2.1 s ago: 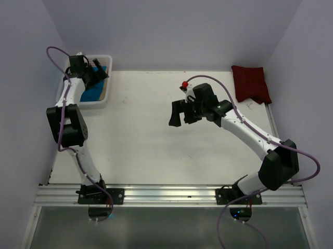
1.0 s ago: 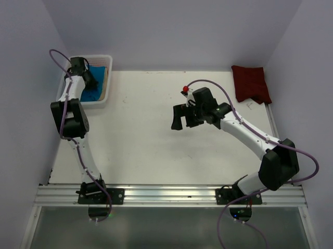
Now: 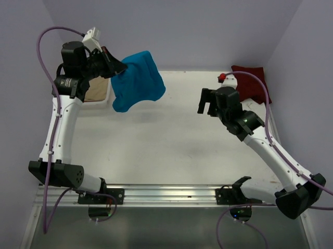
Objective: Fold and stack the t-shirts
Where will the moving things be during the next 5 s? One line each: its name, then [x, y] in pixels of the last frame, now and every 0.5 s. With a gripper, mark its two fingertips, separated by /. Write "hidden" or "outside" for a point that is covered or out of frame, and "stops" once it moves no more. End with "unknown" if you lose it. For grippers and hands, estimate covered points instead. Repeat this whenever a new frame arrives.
teal t-shirt: [137, 81] [162, 111] [190, 138] [191, 141] [191, 140] [188, 139] [181, 126] [167, 92] [186, 128] [191, 135] [194, 139]
robot's left gripper: [126, 66]/[126, 66] [165, 93]/[165, 93] [131, 116]/[149, 112] [130, 124]/[148, 121] [130, 126]/[148, 123] [130, 130]/[147, 126] [130, 131]/[147, 128] [130, 130]/[147, 127] [136, 130]/[152, 127] [163, 150]/[178, 153] [171, 145]/[185, 148]
robot's right gripper: [200, 104]/[220, 105] [209, 102]/[229, 105] [210, 105]/[230, 108] [191, 117]/[206, 119] [174, 118]/[185, 119] [181, 119]/[181, 119] [159, 93]/[159, 93] [204, 77]/[216, 79] [203, 111]/[222, 112] stops

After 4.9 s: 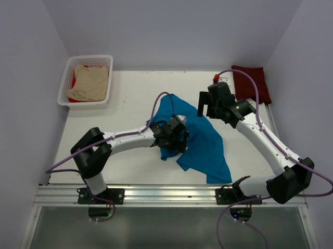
teal t-shirt: [194, 139] [194, 139] [194, 139] [194, 139] [194, 139] [191, 142] [182, 142] [181, 142] stops
robot's left gripper: [170, 147]/[185, 151] [170, 148]/[182, 149] [167, 151]/[178, 153] [171, 149]/[172, 149] [165, 128]/[165, 128] [146, 116]/[146, 116] [133, 108]/[133, 108] [128, 114]/[128, 114] stops
robot's right gripper: [201, 111]/[221, 113] [204, 111]/[224, 112] [207, 113]/[226, 114] [209, 113]/[226, 115] [201, 123]/[219, 124] [175, 155]/[190, 151] [172, 175]/[180, 171] [174, 178]/[174, 178] [177, 167]/[183, 165] [174, 177]/[180, 175] [175, 174]/[175, 174]

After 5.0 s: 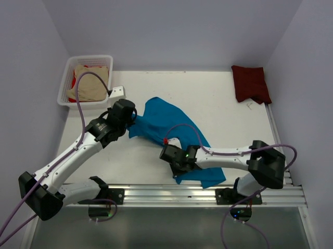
teal t-shirt: [180, 142] [183, 136] [183, 135] [182, 135] [182, 135] [182, 135] [182, 135] [183, 134] [183, 134] [184, 133] [162, 115]
robot's left gripper: [127, 116]/[127, 116] [125, 116]/[125, 116] [124, 116]/[124, 116] [121, 118]/[121, 118] [121, 119]/[121, 119] [120, 119]/[120, 119] [120, 119]/[120, 119] [120, 119]/[120, 119] [122, 123]/[122, 123] [116, 109]/[116, 109] [70, 87]/[70, 87]
robot's right gripper: [176, 172]/[176, 172] [214, 124]/[232, 131] [212, 127]/[229, 133] [217, 130]/[227, 136] [217, 136]/[223, 140] [219, 133]/[222, 135] [221, 132]/[227, 135] [223, 131]/[223, 132] [223, 128]/[223, 128] [226, 110]/[226, 110] [263, 88]/[263, 88]

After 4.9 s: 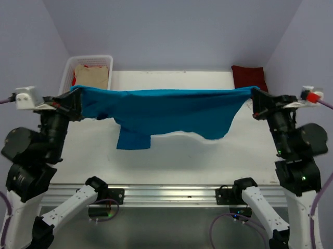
teal t-shirt: [164, 112] [145, 138] [164, 155] [170, 138] [170, 131] [172, 130] [173, 129] [173, 119] [171, 113] stops
robot's left gripper: [80, 86]/[80, 86] [35, 98]/[35, 98] [121, 86]/[121, 86] [130, 93]/[130, 93] [119, 79]/[136, 77] [135, 101]/[135, 101] [143, 113]/[143, 113] [142, 104]/[142, 104] [135, 100]/[144, 99] [138, 136]/[150, 134] [144, 163]/[154, 161]
robot's right gripper: [254, 87]/[254, 87] [285, 96]/[285, 96] [232, 88]/[232, 88] [218, 91]/[218, 91] [214, 82]/[230, 88] [217, 94]/[217, 94] [211, 112]/[211, 112] [210, 106]/[210, 106] [206, 102]/[215, 106] [209, 109]/[225, 115] [209, 121]/[226, 126]

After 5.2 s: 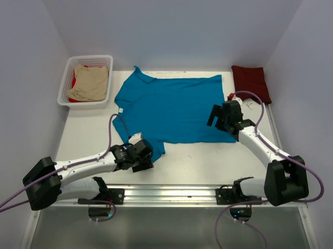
robot's left gripper: [144, 168]/[153, 165] [138, 168]/[148, 164] [139, 167]/[144, 164] [143, 165]/[143, 165] [142, 153]/[142, 153] [135, 151]/[135, 151] [134, 150]/[134, 150] [134, 150]/[134, 150] [133, 151]/[133, 151] [132, 148]/[132, 148] [126, 149]/[126, 149]
robot's right gripper: [209, 122]/[226, 127] [209, 122]/[226, 127] [210, 124]/[226, 129] [211, 125]/[225, 129] [228, 131]/[230, 132] [231, 135]/[240, 144] [233, 141]/[235, 143] [234, 141]/[236, 142] [234, 140]/[236, 142] [236, 135]/[236, 135] [236, 138]/[236, 138]

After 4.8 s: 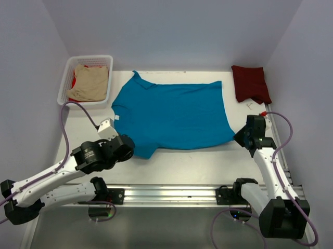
robot's left gripper: [129, 148]/[129, 148] [122, 144]/[122, 144] [122, 121]/[122, 121] [125, 115]/[125, 115] [121, 113]/[121, 113] [124, 111]/[124, 111] [114, 103]/[131, 97] [130, 125]/[130, 125] [131, 129]/[131, 129] [132, 132]/[132, 132] [134, 149]/[134, 149]
robot's right gripper: [236, 138]/[236, 138] [232, 135]/[232, 135] [230, 123]/[230, 123] [229, 118]/[229, 118] [227, 116]/[227, 116] [225, 115]/[226, 115] [220, 102]/[232, 113] [213, 116]/[213, 116] [213, 124]/[213, 124] [217, 126]/[217, 126] [221, 134]/[221, 134]

